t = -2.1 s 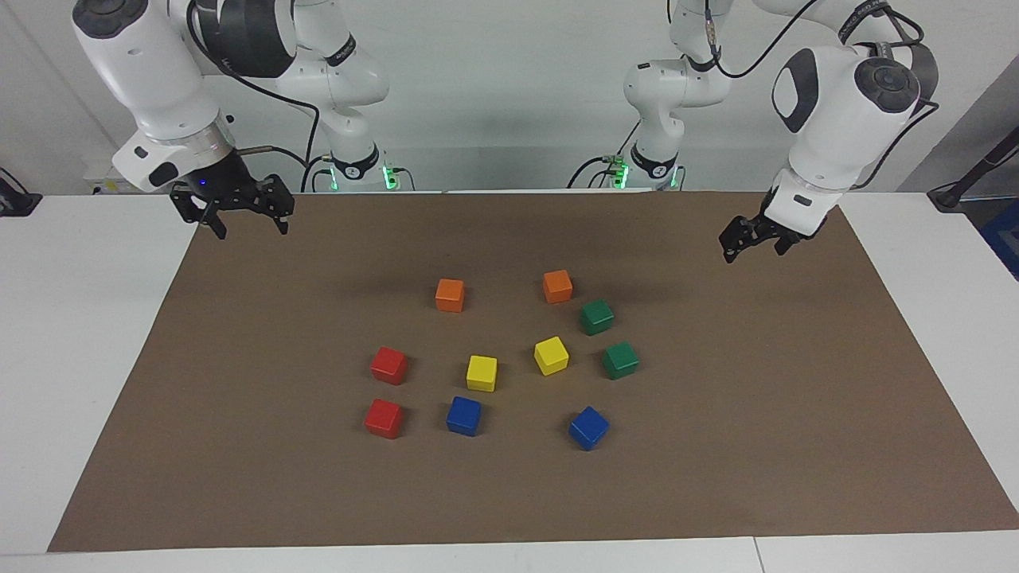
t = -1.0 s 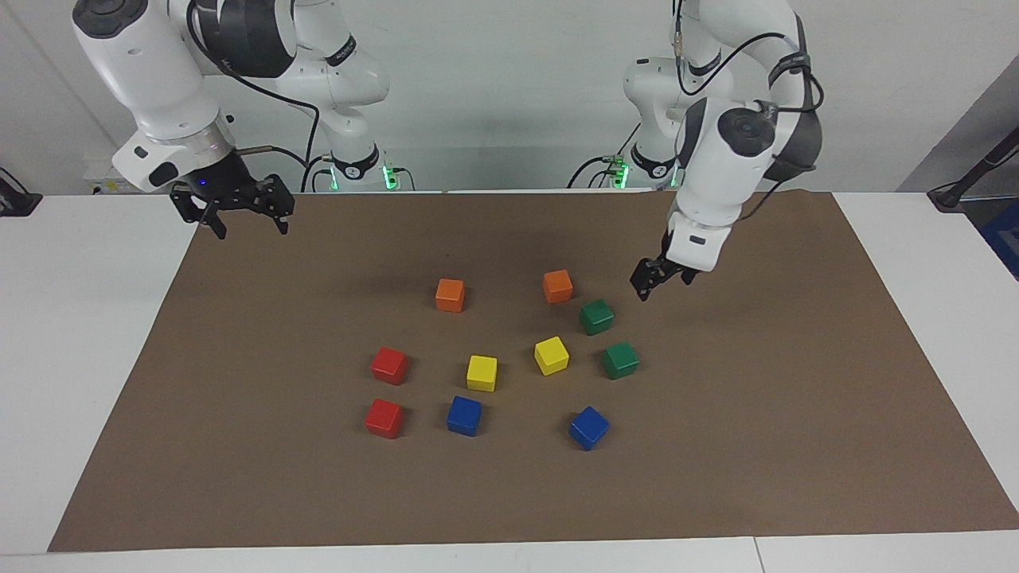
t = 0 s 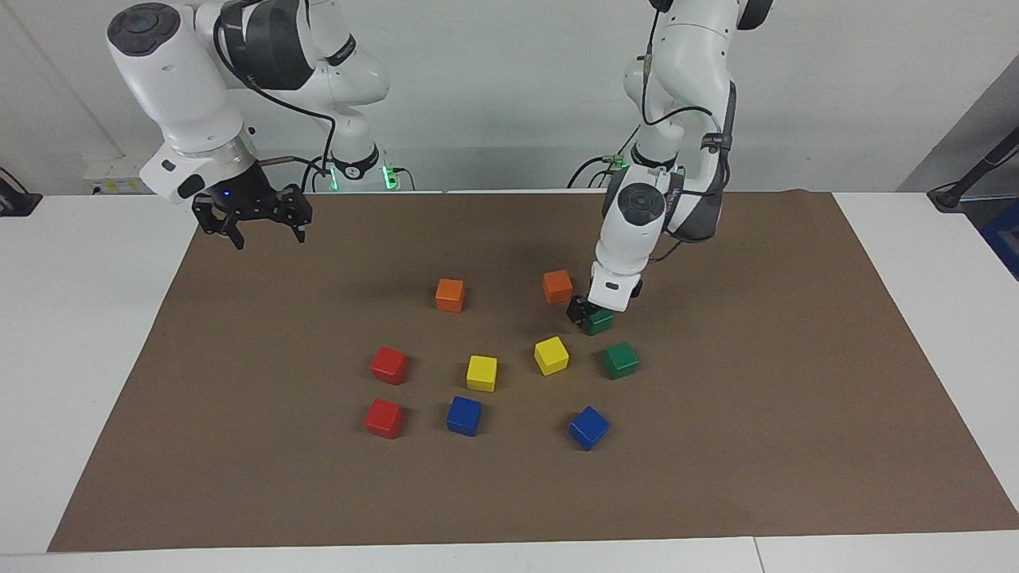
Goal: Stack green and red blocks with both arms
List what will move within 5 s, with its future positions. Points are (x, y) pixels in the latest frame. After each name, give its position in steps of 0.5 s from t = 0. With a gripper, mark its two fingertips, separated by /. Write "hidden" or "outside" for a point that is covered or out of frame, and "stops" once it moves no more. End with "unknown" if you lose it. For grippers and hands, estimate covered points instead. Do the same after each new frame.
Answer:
green block: (597, 317) (608, 317) (757, 315) (747, 336) stops
green block: (619, 360) (619, 360) (619, 360) (619, 360) (619, 360) (619, 360) (619, 360) (619, 361) (622, 361) (690, 320) (769, 304)
red block: (388, 366) (388, 366) (388, 366) (388, 366) (388, 366) (388, 366) (388, 366) (386, 366) (372, 365) (306, 354) (266, 357)
robot's left gripper: (581, 326)/(616, 311) (594, 326)/(614, 317) (746, 320)/(770, 317) (734, 343)/(757, 341) (730, 344)/(753, 343) (733, 344)/(773, 338) (635, 368)/(673, 349) (609, 377)/(646, 359) (606, 374)/(633, 359) (662, 327)/(686, 317) (749, 309)/(775, 307)
robot's right gripper: (243, 244)/(299, 238) (246, 246)/(302, 241) (306, 273)/(355, 280) (347, 325)/(388, 338) (363, 349)/(401, 361) (371, 356)/(408, 368) (367, 353)/(407, 366) (374, 359)/(402, 369) (370, 361)/(393, 368) (295, 345)/(323, 347) (254, 354)/(281, 354)

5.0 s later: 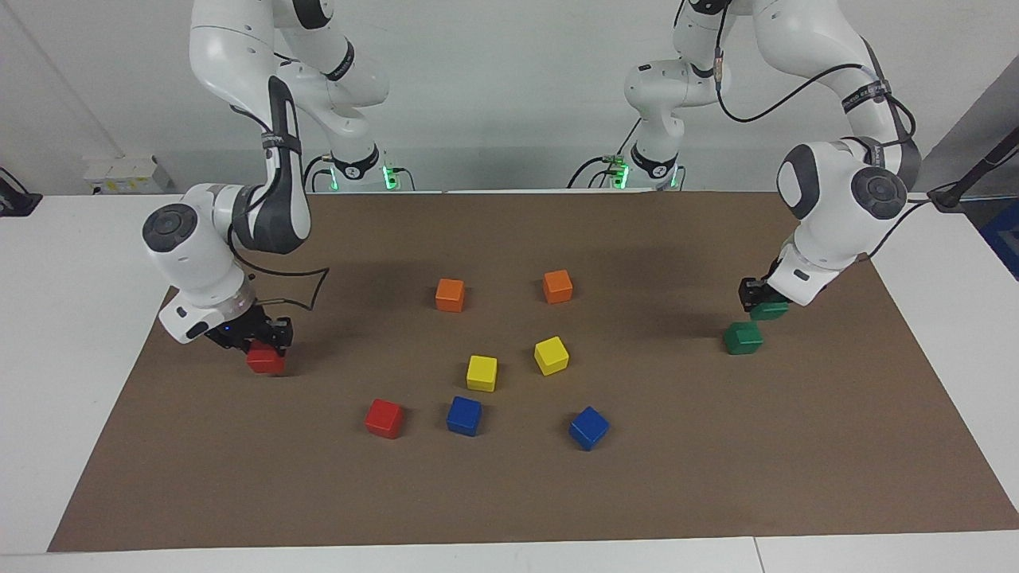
green block: (769, 304) (758, 316) (753, 320) stops
red block: (384, 419) (384, 419) (384, 419) (384, 419) (384, 419) (384, 419) (384, 419) (384, 419) (383, 418) (377, 415) (304, 381)
robot's left gripper: (749, 309)/(775, 307) (741, 320)/(767, 319) (737, 324)/(761, 322) (735, 326)/(760, 325) (740, 328)/(763, 326) (738, 328)/(762, 327) (733, 329)/(765, 326) (739, 321)/(783, 317) (764, 255)/(812, 251) stops
robot's right gripper: (254, 354)/(281, 353) (259, 364)/(286, 363) (254, 365)/(289, 363) (245, 356)/(292, 353) (250, 335)/(302, 338) (325, 366)/(370, 380) (356, 397)/(400, 413) (358, 412)/(401, 427) (366, 418)/(403, 430) (370, 419)/(396, 426) (288, 380)/(317, 380)

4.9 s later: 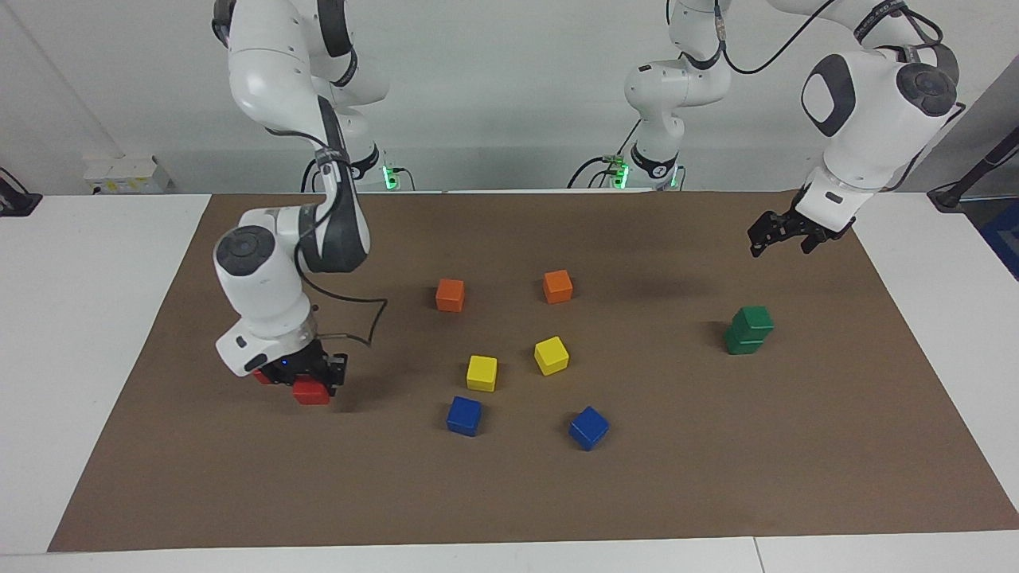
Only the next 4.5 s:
red block: (312, 387) (263, 354) stops
robot's left gripper: (758, 253)/(805, 249) (756, 253)/(802, 249) (757, 246)/(804, 241) (760, 241)/(807, 235) (769, 223)/(818, 217) stops
robot's right gripper: (302, 392)/(331, 392) (250, 354)/(278, 354) (251, 357)/(279, 356) (252, 357)/(280, 357) (242, 354)/(289, 353) (215, 318)/(269, 316) (218, 246)/(276, 240) (220, 224)/(277, 219) (213, 222)/(271, 218) (208, 223)/(267, 218)

